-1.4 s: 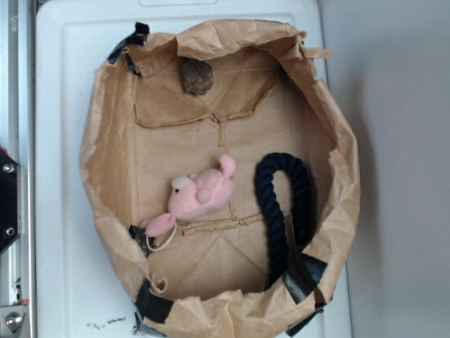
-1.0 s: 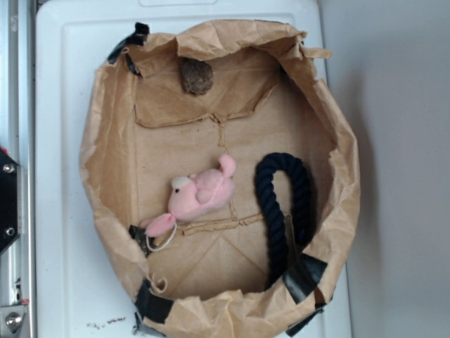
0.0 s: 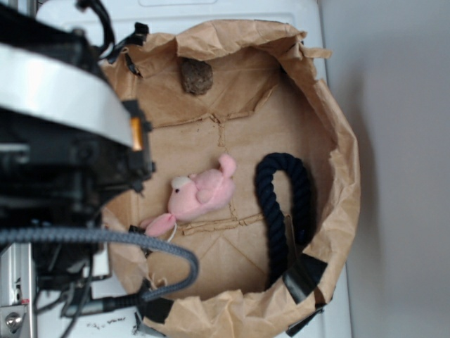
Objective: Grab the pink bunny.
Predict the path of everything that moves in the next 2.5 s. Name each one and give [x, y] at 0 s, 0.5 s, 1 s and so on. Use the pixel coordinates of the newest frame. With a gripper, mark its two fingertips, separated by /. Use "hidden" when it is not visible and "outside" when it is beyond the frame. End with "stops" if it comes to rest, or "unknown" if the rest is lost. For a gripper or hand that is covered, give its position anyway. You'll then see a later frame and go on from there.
black robot gripper: [105, 130]/[102, 229] [138, 133]/[137, 225] [168, 140]/[179, 225] [185, 148]/[203, 224] [197, 156]/[215, 225] [196, 163]/[213, 226]

